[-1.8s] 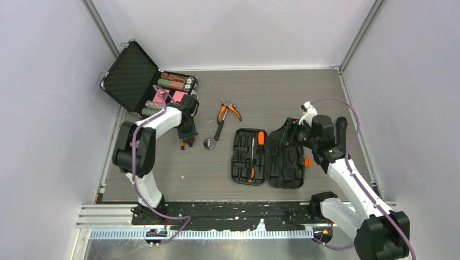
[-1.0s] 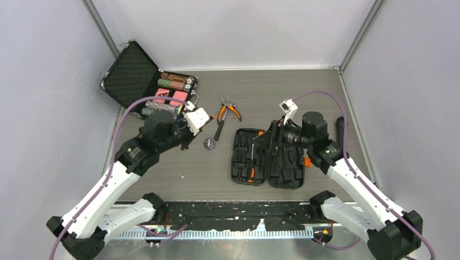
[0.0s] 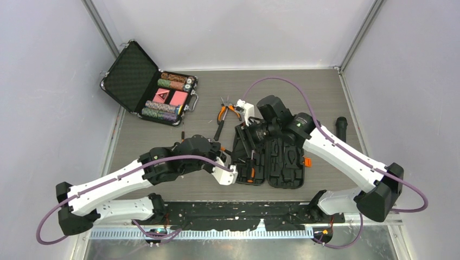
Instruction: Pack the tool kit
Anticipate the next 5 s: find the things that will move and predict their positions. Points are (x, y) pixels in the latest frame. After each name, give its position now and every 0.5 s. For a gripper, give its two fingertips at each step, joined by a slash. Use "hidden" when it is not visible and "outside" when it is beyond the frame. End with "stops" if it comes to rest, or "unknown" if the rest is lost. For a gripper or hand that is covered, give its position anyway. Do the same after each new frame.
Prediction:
small orange and black screwdriver: (231, 154) (235, 157) hidden hidden (242, 143) stops
robot's left gripper: (219, 146)/(218, 147) (221, 148)/(221, 149) (222, 134)/(223, 153) (196, 137)/(213, 142) (177, 135)/(195, 133) (173, 136)/(191, 134) (174, 137)/(192, 135) (177, 138)/(194, 136) stops
robot's right gripper: (232, 157)/(238, 152) (231, 157)/(233, 156) (237, 151)/(238, 151) (248, 145)/(250, 145) (242, 147)/(244, 147) (239, 147)/(241, 148) (237, 146)/(242, 147) (242, 140)/(246, 141) (240, 142)/(242, 142) stops

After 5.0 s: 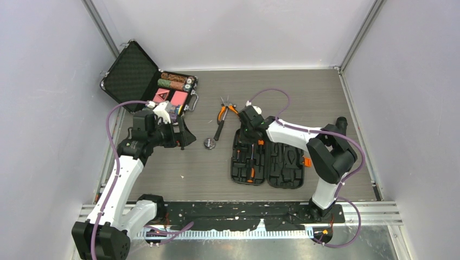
small orange and black screwdriver: (239, 144) (235, 141) (234, 140) (236, 146) (240, 155) stops
robot's left gripper: (178, 139)/(195, 138) (178, 139)/(195, 137) (179, 138)/(196, 138) (179, 138)/(196, 139) (177, 138)/(194, 138) (174, 144)/(193, 140) (179, 140)/(191, 137) (185, 143)/(194, 141) (188, 144)/(196, 143) (192, 143)/(192, 143) (199, 133)/(200, 133)
robot's right gripper: (240, 142)/(241, 142) (237, 141)/(237, 141) (239, 141)/(239, 141) (237, 144)/(237, 143) (242, 153)/(243, 152) (253, 130)/(260, 129) (260, 144)/(267, 143) (262, 146)/(269, 145) (263, 147)/(270, 145) (262, 149)/(272, 148) (261, 148)/(276, 144)

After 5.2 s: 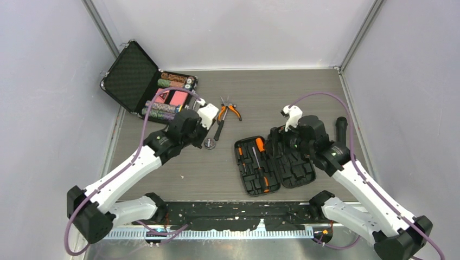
robot's left gripper: (205, 134)/(205, 134) (219, 141)/(219, 141) (231, 147)/(231, 147) (235, 149)/(235, 150) (237, 140)/(233, 154) (205, 115)/(218, 137) (190, 145)/(211, 149) (204, 157)/(222, 157) (207, 158)/(225, 158) stops
robot's right gripper: (264, 146)/(279, 140) (265, 138)/(278, 127) (248, 150)/(255, 143) (241, 156)/(245, 153) (244, 153)/(246, 152) (251, 149)/(253, 149) (249, 153)/(251, 152) (247, 153)/(249, 152) (250, 154)/(255, 154) (250, 154)/(254, 154) (246, 153)/(249, 153)

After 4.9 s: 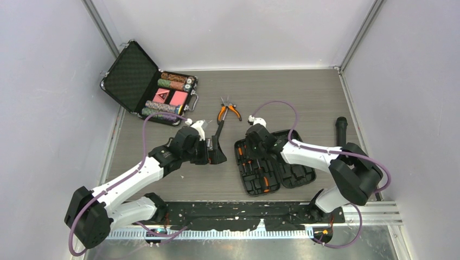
robot's left gripper: (208, 158)/(226, 158) (209, 159)/(227, 159) (209, 159)/(227, 159) (210, 159)/(227, 159) (210, 158)/(227, 158) (210, 158)/(227, 158) (209, 157)/(226, 157) (207, 153)/(224, 154) (207, 153)/(224, 154) (206, 153)/(223, 153) (197, 147)/(217, 148)
robot's right gripper: (246, 153)/(249, 153) (249, 155)/(251, 155) (247, 154)/(249, 154) (248, 153)/(249, 152) (247, 152)/(248, 151) (247, 153)/(248, 153) (247, 153)/(247, 153) (246, 150)/(249, 149) (246, 141)/(246, 141) (242, 146)/(243, 146) (262, 143)/(275, 143)

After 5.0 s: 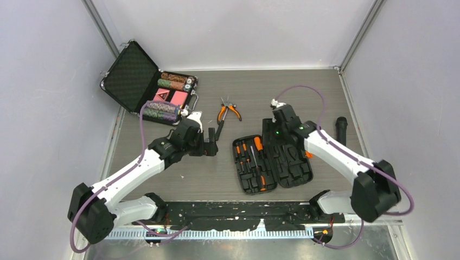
black plastic tool case: (272, 162) (269, 164) (263, 165) (262, 165) (262, 165) (257, 166) (239, 168) (218, 171) stops
small orange and black screwdriver: (239, 154) (237, 153) (234, 151) (233, 150) (233, 150) (229, 151) (210, 154) (188, 159) stops
small orange and black screwdriver: (246, 152) (244, 152) (241, 150) (240, 149) (240, 149) (236, 150) (217, 153) (195, 158) stops
round black tape roll: (209, 144) hidden (209, 144) (209, 144) (209, 144) (208, 143) (206, 141) hidden (242, 144) stops
robot's left gripper: (197, 148)/(217, 148) (195, 146)/(216, 148) (194, 141)/(215, 143) (201, 139)/(219, 141) (204, 142)/(217, 144) (205, 143)/(215, 144) (200, 138)/(210, 139) (216, 138)/(227, 141) (237, 138)/(248, 142) (236, 142)/(248, 147) (230, 143)/(243, 148)
robot's right gripper: (261, 142)/(274, 142) (264, 164)/(275, 164) (257, 168)/(264, 168) (268, 152)/(282, 153) (286, 146)/(299, 151) (289, 149)/(297, 152) (267, 154)/(273, 155) (249, 140)/(260, 143) (280, 142)/(294, 147) (279, 146)/(293, 150) (270, 145)/(281, 148)

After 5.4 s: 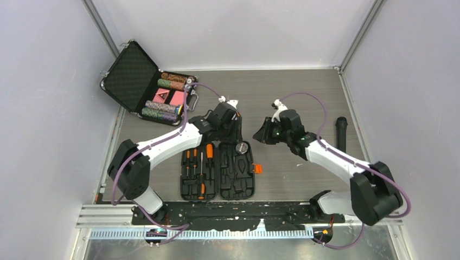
orange-handled pliers: (229, 111) (229, 111) (229, 111) (229, 111) (229, 111) (229, 111) (229, 111) (229, 111) (229, 111) (229, 107) (231, 101)
robot's left gripper: (235, 139)/(242, 140) (235, 145)/(239, 145) (236, 146)/(237, 146) (237, 147)/(238, 147) (238, 149)/(238, 149) (237, 149)/(237, 149) (228, 145)/(237, 145) (168, 121)/(189, 117) (154, 130)/(177, 128) stops
robot's right gripper: (254, 137)/(256, 137) (246, 145)/(246, 145) (247, 146)/(247, 146) (248, 147)/(248, 147) (248, 148)/(248, 148) (248, 152)/(249, 152) (250, 134)/(251, 134) (243, 125)/(251, 123) (232, 113)/(239, 111) (234, 115)/(237, 114) (239, 118)/(241, 117)

